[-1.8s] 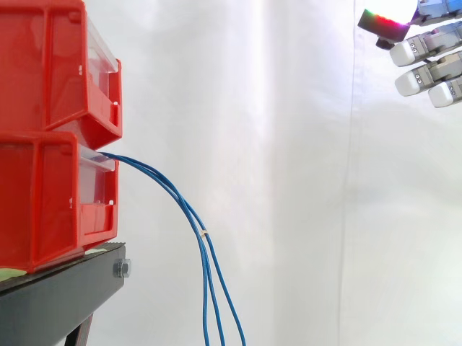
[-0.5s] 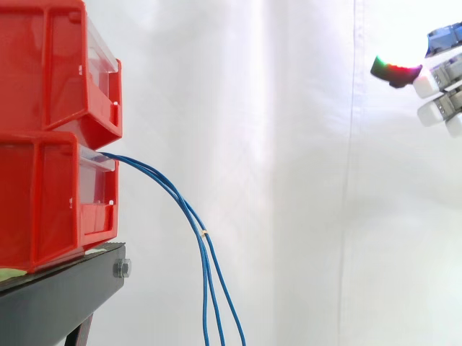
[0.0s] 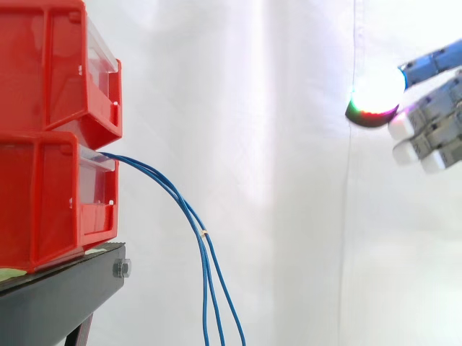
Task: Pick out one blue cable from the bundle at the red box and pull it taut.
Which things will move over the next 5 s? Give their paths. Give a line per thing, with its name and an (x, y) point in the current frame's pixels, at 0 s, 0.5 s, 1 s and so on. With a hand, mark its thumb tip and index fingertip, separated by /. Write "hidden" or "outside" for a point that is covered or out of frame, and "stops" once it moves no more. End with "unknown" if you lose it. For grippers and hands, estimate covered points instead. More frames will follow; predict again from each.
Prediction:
five-fingered robot hand: (448, 0)/(357, 92) (406, 28)/(323, 130) (362, 99)/(289, 182) (329, 143)/(252, 215) (304, 169)/(217, 234) (285, 200)/(198, 249) (274, 232)/(189, 278) (248, 240)/(162, 287) (245, 243)/(157, 291) (247, 237)/(157, 290) (244, 229)/(155, 283)

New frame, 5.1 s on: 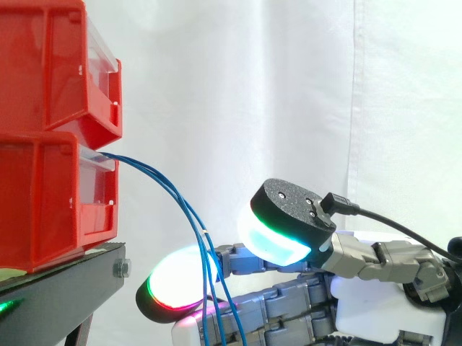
blue cable with tape marker: (202, 224) (205, 223) (218, 219) (224, 217) (228, 216) (228, 216) (226, 216) (228, 212) (267, 186) (261, 186) (257, 188)
blue cable: (194, 226) (197, 224) (206, 218) (214, 213) (220, 209) (220, 211) (218, 212) (217, 211) (250, 191) (243, 192) (225, 190)
blue cable: (196, 228) (200, 226) (214, 219) (221, 216) (225, 215) (226, 215) (223, 215) (227, 212) (266, 188) (259, 187) (256, 189)
five-fingered robot hand: (243, 227)/(155, 281) (239, 216)/(158, 268) (238, 213)/(179, 260) (238, 205)/(191, 254) (230, 206)/(199, 248) (227, 205)/(197, 245) (222, 205)/(193, 244) (209, 190)/(183, 229) (217, 140)/(191, 178) (220, 150)/(192, 180) (232, 176)/(196, 182)

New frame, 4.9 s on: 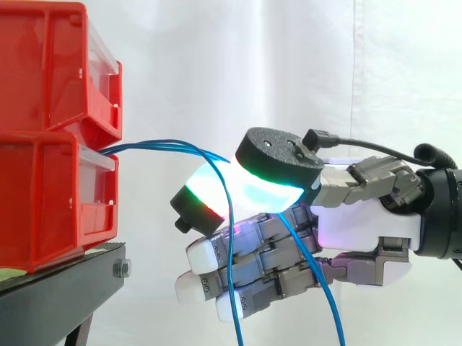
blue cable: (225, 189) (223, 192) (221, 195) (221, 197) (221, 196) stops
five-fingered robot hand: (233, 183)/(196, 182) (225, 147)/(193, 183) (220, 126)/(191, 184) (219, 139)/(191, 187) (218, 143)/(191, 185) (219, 126)/(191, 177) (218, 134)/(192, 177) (216, 134)/(192, 177) (217, 123)/(192, 177) (217, 137)/(192, 178) (217, 135)/(193, 180)

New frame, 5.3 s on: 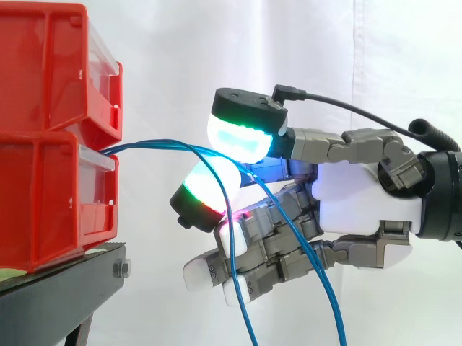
blue cable: (224, 193) (220, 197) (220, 197) (219, 197) (217, 198) (216, 199) (218, 197) (217, 199) (216, 200) (218, 199) (220, 198)
blue cable: (257, 182) (253, 184) (254, 185) (254, 186) (253, 185) (248, 184) (246, 186) (249, 185) (242, 188) (233, 194) (235, 195)
five-fingered robot hand: (213, 136)/(193, 180) (212, 145)/(193, 185) (215, 150)/(191, 185) (217, 149)/(190, 185) (213, 138)/(190, 186) (214, 151)/(189, 186) (221, 161)/(188, 185) (215, 150)/(188, 184) (216, 155)/(188, 184) (220, 161)/(188, 184) (219, 129)/(188, 184)

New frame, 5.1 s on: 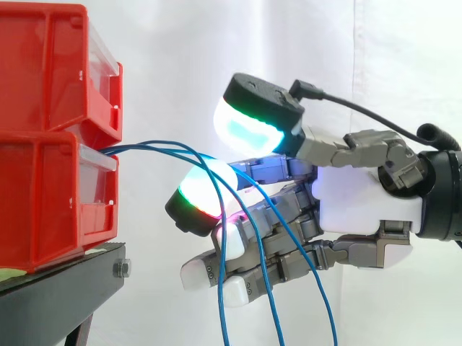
blue cable with tape marker: (256, 185) (278, 168) (314, 140) (316, 136) (309, 138) (288, 159) (264, 185) (257, 196) stops
blue cable: (220, 198) (239, 179) (238, 175) (224, 183) (209, 193) (204, 198) (206, 202) (209, 205) (211, 205) (213, 204) (209, 204)
blue cable: (235, 195) (258, 177) (210, 221) (191, 234) (183, 235) (181, 235) stops
five-fingered robot hand: (219, 123)/(188, 184) (228, 113)/(206, 165) (251, 94)/(227, 137) (253, 91)/(231, 134) (251, 94)/(231, 138) (253, 122)/(234, 170) (254, 157)/(234, 211) (252, 168)/(233, 227) (251, 168)/(234, 225) (251, 165)/(235, 223) (250, 180)/(235, 221)

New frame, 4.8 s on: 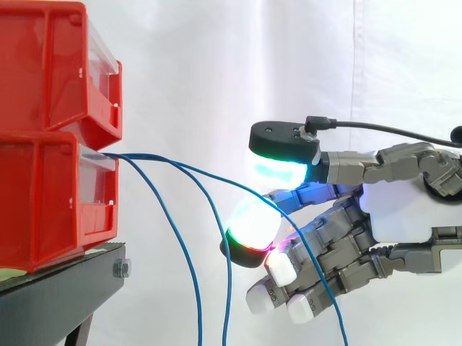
blue cable with tape marker: (258, 195) (263, 195) (275, 190) (282, 184) (283, 183) (286, 184) (291, 182) (283, 202) (305, 218) (317, 210) (321, 208)
blue cable: (212, 204) (208, 204) (207, 202) (206, 200) (206, 200) (206, 201) (204, 200) (207, 203) (209, 201) (201, 203) (201, 203)
blue cable: (180, 237) (180, 236) (181, 236) (182, 236) (181, 236) (181, 236) (181, 236) (178, 237) (150, 240) (141, 240) (139, 240)
five-fingered robot hand: (249, 167)/(235, 222) (251, 183)/(235, 216) (251, 171)/(236, 205) (253, 158)/(239, 197) (253, 155)/(241, 196) (253, 158)/(242, 195) (253, 155)/(243, 193) (264, 183)/(255, 222) (297, 199)/(290, 236) (314, 192)/(307, 229) (319, 190)/(313, 227)

